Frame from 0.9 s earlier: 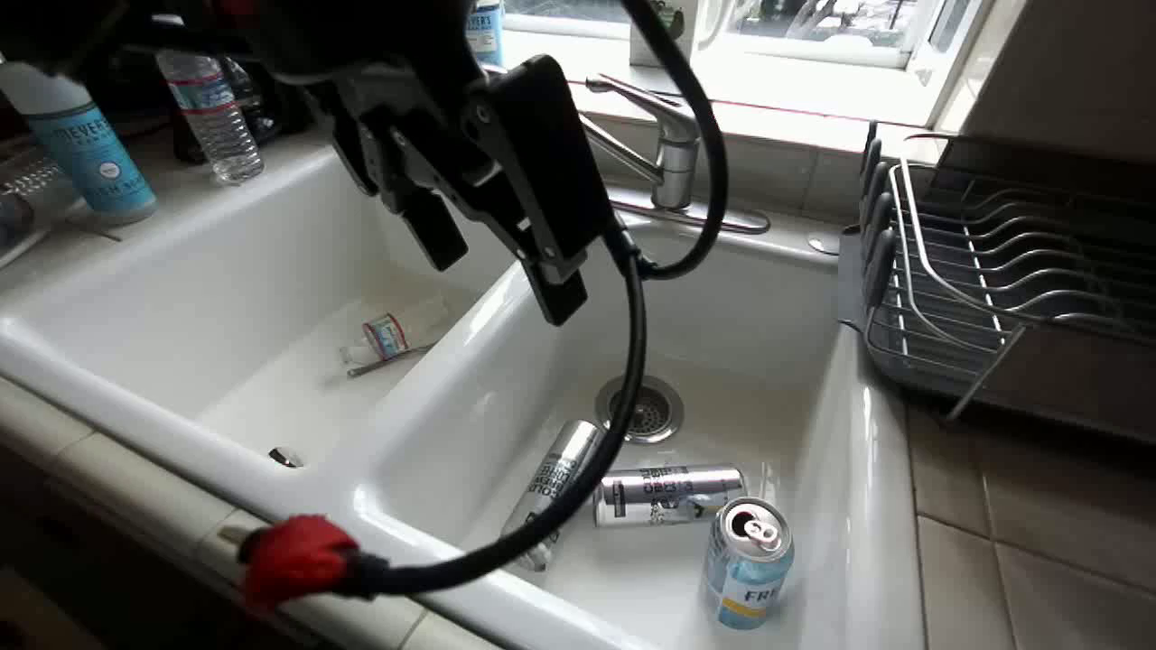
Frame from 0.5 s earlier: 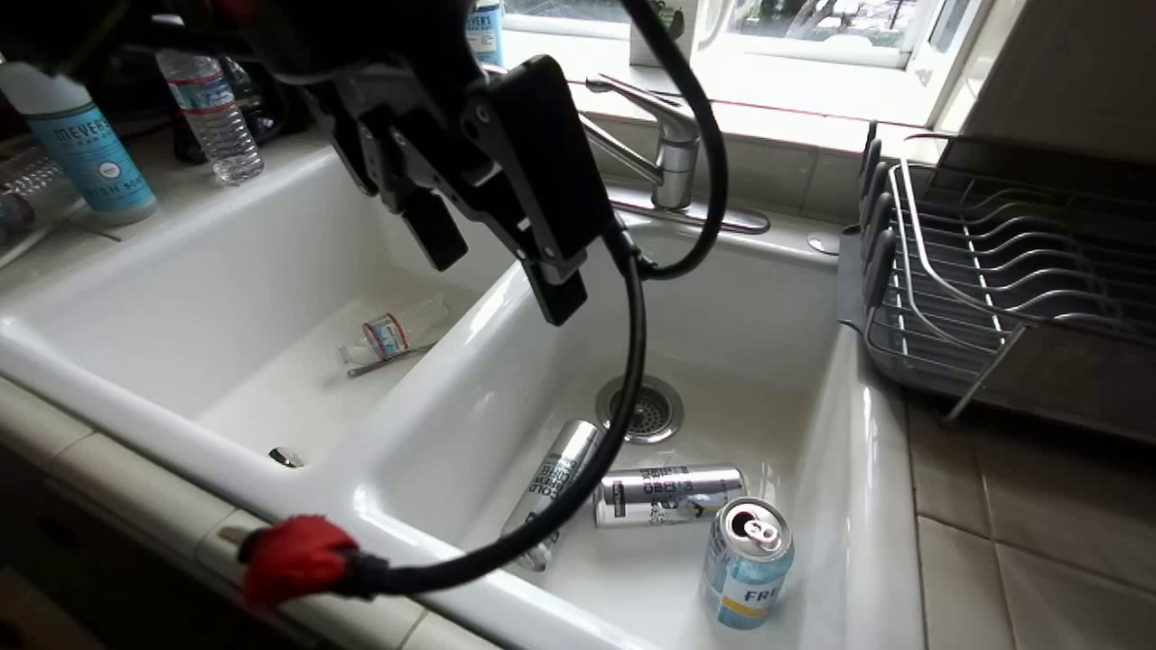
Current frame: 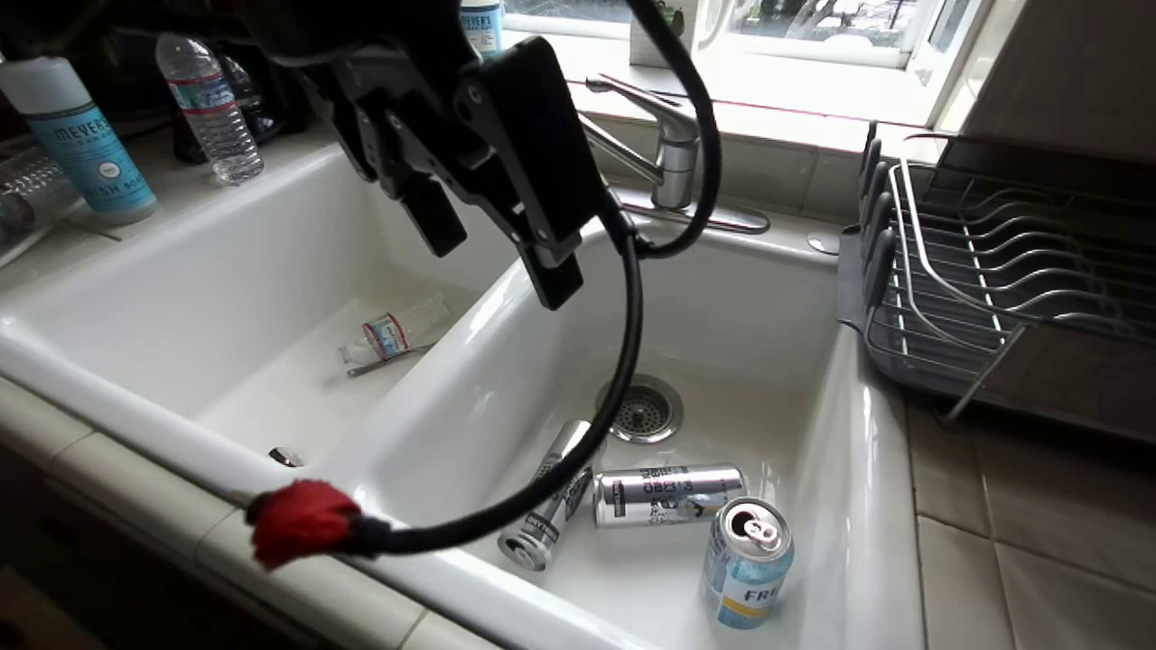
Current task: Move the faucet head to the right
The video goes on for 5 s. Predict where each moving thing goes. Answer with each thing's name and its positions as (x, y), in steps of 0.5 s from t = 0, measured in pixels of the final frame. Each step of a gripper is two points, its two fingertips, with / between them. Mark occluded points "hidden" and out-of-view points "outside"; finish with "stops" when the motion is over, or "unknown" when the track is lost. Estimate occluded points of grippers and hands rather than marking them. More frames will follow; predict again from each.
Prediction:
black robot gripper: (448, 247)/(562, 300) (412, 72)/(492, 93) outside outside (401, 4)/(441, 23) (412, 16)/(449, 35) (423, 28)/(458, 47) (434, 40)/(466, 58) (445, 49)/(472, 66) (455, 59)/(479, 74) (460, 55)/(480, 68)

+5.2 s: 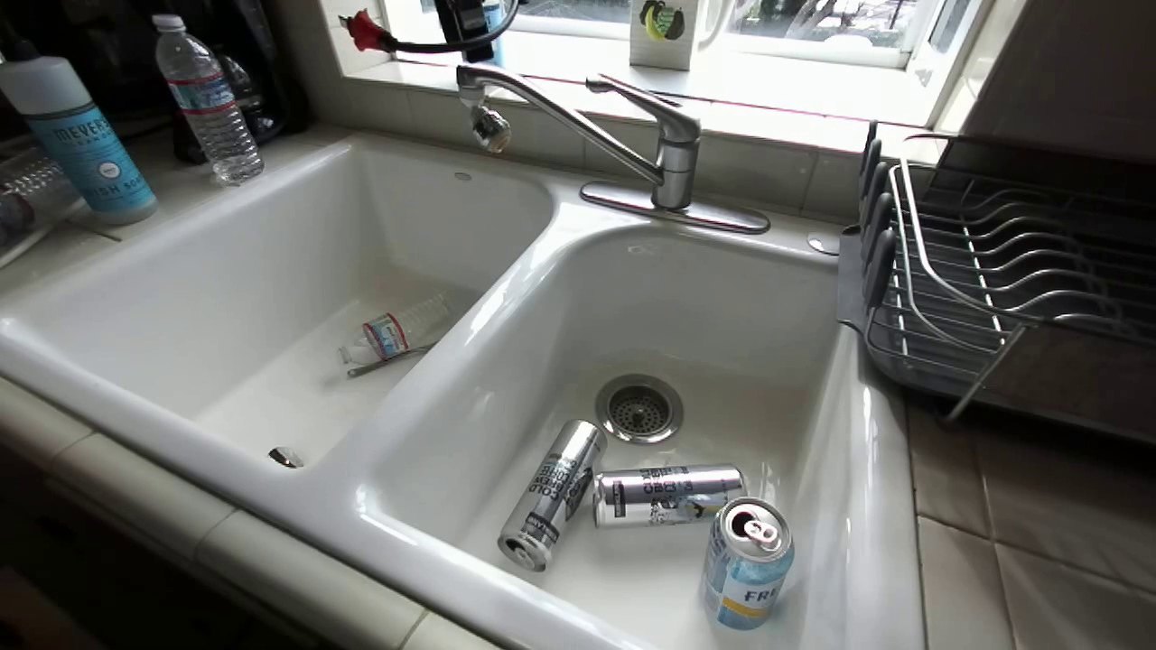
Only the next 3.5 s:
chrome faucet spout: (544, 117) (544, 118) (546, 119) (558, 130) (592, 148) (623, 162) (632, 166) (632, 166)
black robot gripper: (459, 49)/(479, 61) (470, 84)/(492, 91) (473, 90)/(495, 101) (490, 107)/(513, 119) (532, 134)/(557, 145) (571, 164)/(596, 174) (542, 134)/(575, 131) (502, 88)/(544, 74)

